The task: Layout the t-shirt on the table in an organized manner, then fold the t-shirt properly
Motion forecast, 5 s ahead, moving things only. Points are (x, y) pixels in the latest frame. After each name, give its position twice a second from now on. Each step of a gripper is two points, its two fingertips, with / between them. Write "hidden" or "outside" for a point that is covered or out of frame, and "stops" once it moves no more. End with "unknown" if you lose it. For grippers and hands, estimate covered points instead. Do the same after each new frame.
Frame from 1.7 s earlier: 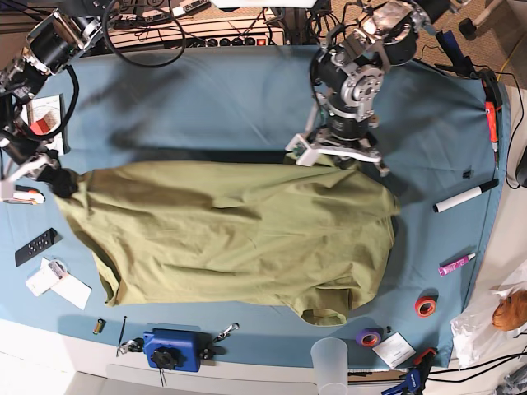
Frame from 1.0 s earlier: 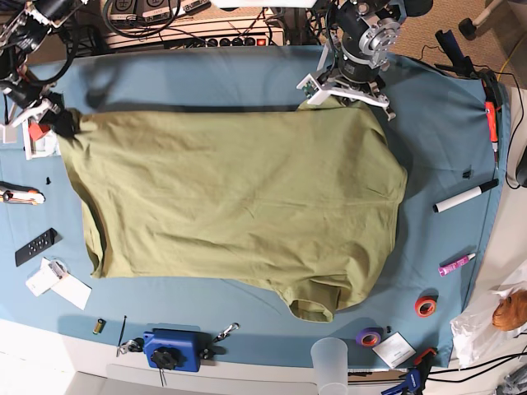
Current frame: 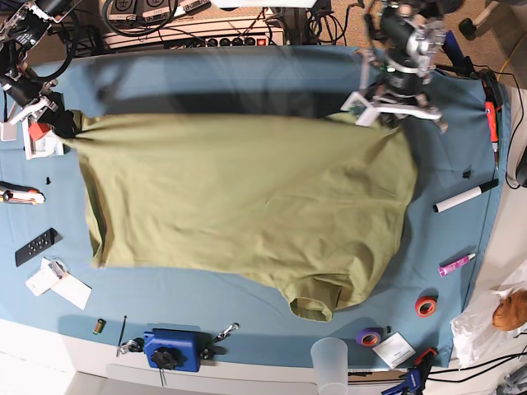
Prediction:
olive green t-shirt: (249, 202) (258, 176) (259, 170) (258, 172) (256, 190) (255, 193) stops
robot's left gripper: (394, 130)/(393, 129) (383, 67)/(383, 67) (402, 77)/(401, 76) (402, 96)/(402, 95) (377, 156)/(376, 155) (363, 182)/(362, 182) (351, 193)/(351, 192) (399, 221)/(376, 210) (388, 173)/(363, 160) (388, 153)/(366, 140) (398, 152)/(397, 151)
robot's right gripper: (75, 129)/(75, 129) (76, 127)/(75, 127) (78, 113)/(77, 112) (79, 105)/(79, 104) (79, 116)/(78, 116) (95, 137)/(94, 137) stops

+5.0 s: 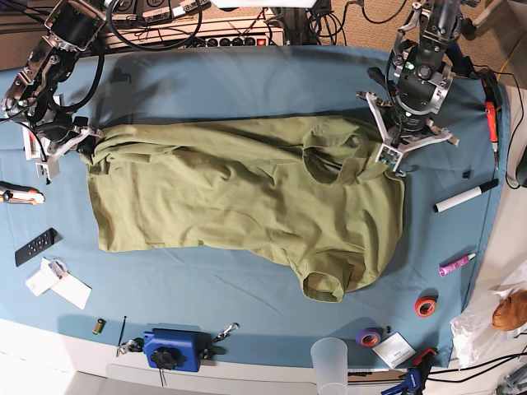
robot's left gripper: (398, 152)/(397, 151) (420, 156)/(418, 155) (424, 153)/(420, 151) (441, 161)/(421, 154) (446, 129)/(426, 120) (405, 85)/(387, 73) (383, 110)/(368, 94) (382, 116)/(369, 100) (385, 119)/(373, 102) (368, 103)/(362, 94) (412, 97)/(412, 96)
robot's right gripper: (96, 141)/(95, 141) (77, 142)/(76, 141) (74, 143)/(73, 143) (75, 141)/(73, 141) (83, 131)/(81, 130) (83, 130)/(82, 130) (85, 132)/(83, 132) (85, 133)/(83, 133) (85, 133)/(84, 133) (85, 133)/(84, 133) (102, 122)/(101, 122)

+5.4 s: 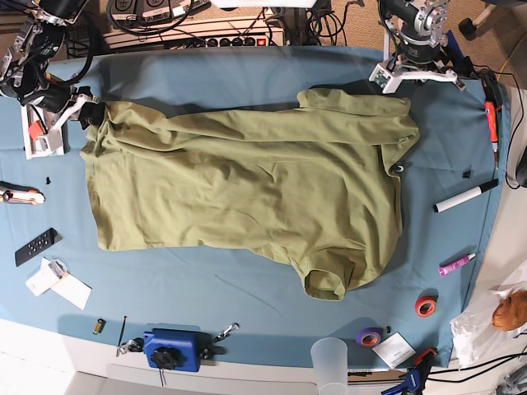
olive green t-shirt: (256, 184) (256, 184) (256, 184) (256, 184) (256, 184) (256, 184) (256, 184) (259, 179) (261, 173) (260, 167) (263, 162)
robot's left gripper: (419, 89)/(419, 88) (394, 97)/(380, 81) (403, 122)/(389, 107) (405, 122)/(388, 107) (399, 124)/(384, 108) (400, 130)/(386, 116) (374, 128)/(373, 126) (394, 100)/(393, 99) (383, 77)/(382, 75) (399, 70)/(398, 68) (410, 60)/(409, 59)
robot's right gripper: (108, 111)/(107, 111) (104, 111)/(103, 111) (104, 111)/(103, 111) (104, 111)/(103, 111) (104, 112)/(103, 112) (104, 114)/(103, 114) (104, 114)/(103, 114) (106, 118)/(105, 118) (102, 123)/(101, 123) (90, 102)/(89, 102) (92, 105)/(91, 105)

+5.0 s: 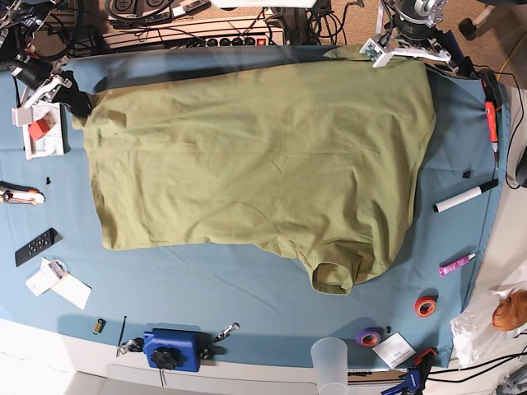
olive green t-shirt: (263, 162) (264, 164) (261, 177) (258, 187) (259, 193) stops
robot's left gripper: (410, 60)/(409, 59) (403, 75)/(401, 74) (394, 120)/(393, 119) (392, 143)/(391, 142) (399, 187)/(397, 187) (386, 204)/(385, 203) (377, 208)/(370, 202) (418, 210)/(396, 199) (424, 171)/(401, 165) (412, 146)/(392, 141) (410, 121)/(390, 116)
robot's right gripper: (92, 105)/(91, 105) (97, 108)/(96, 108) (92, 116)/(91, 116) (87, 122)/(86, 122) (93, 138)/(92, 138) (88, 137)/(87, 137) (88, 137)/(87, 137) (88, 136)/(87, 136) (88, 135)/(87, 134) (95, 137)/(87, 137) (83, 185)/(75, 184)

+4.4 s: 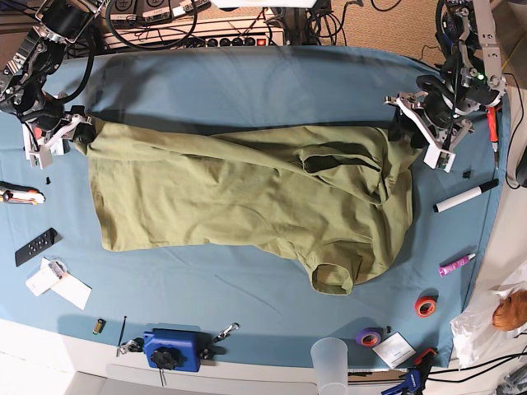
robot's left gripper: (413, 149)/(393, 144) (410, 125)/(390, 120) (409, 107)/(389, 102) (407, 106)/(387, 99) (407, 106)/(387, 100) (407, 107)/(387, 101) (406, 108)/(387, 101) (406, 141)/(386, 139) (404, 141)/(385, 140) (396, 144)/(377, 143) (388, 148)/(367, 146)
robot's right gripper: (96, 132)/(87, 131) (85, 176)/(77, 175) (61, 174)/(55, 172) (74, 123)/(68, 121) (98, 119)/(90, 118) (87, 157)/(86, 157) (74, 174)/(73, 174) (81, 176)/(72, 175) (73, 182)/(64, 180) (59, 140)/(51, 136) (60, 133)/(53, 129)

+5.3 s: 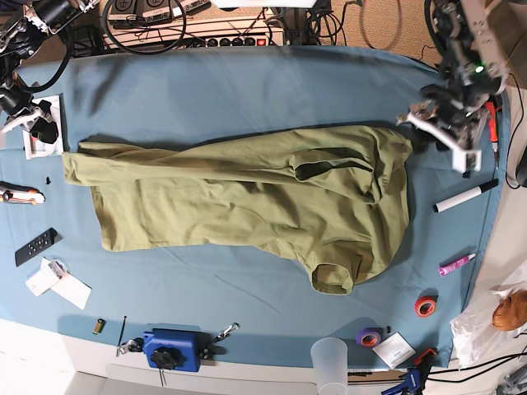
olive green t-shirt: (260, 201) (260, 201) (260, 201) (260, 201) (262, 199) (265, 196) (264, 192) (264, 184) (264, 177) stops
robot's left gripper: (439, 154)/(418, 156) (410, 139)/(395, 143) (388, 143)/(375, 146) (386, 143)/(374, 145) (382, 141)/(380, 142) (409, 141)/(407, 142) (413, 142)/(412, 142) (422, 131)/(421, 131) (427, 127)/(416, 127) (475, 172)/(462, 172) (408, 246)/(391, 240)
robot's right gripper: (59, 134)/(52, 131) (60, 132)/(53, 129) (79, 127)/(72, 125) (107, 141)/(99, 139) (112, 148)/(111, 148) (103, 139)/(102, 139) (101, 120)/(101, 120) (93, 113)/(92, 113) (93, 122)/(88, 120) (56, 132)/(52, 128) (50, 163)/(46, 159)

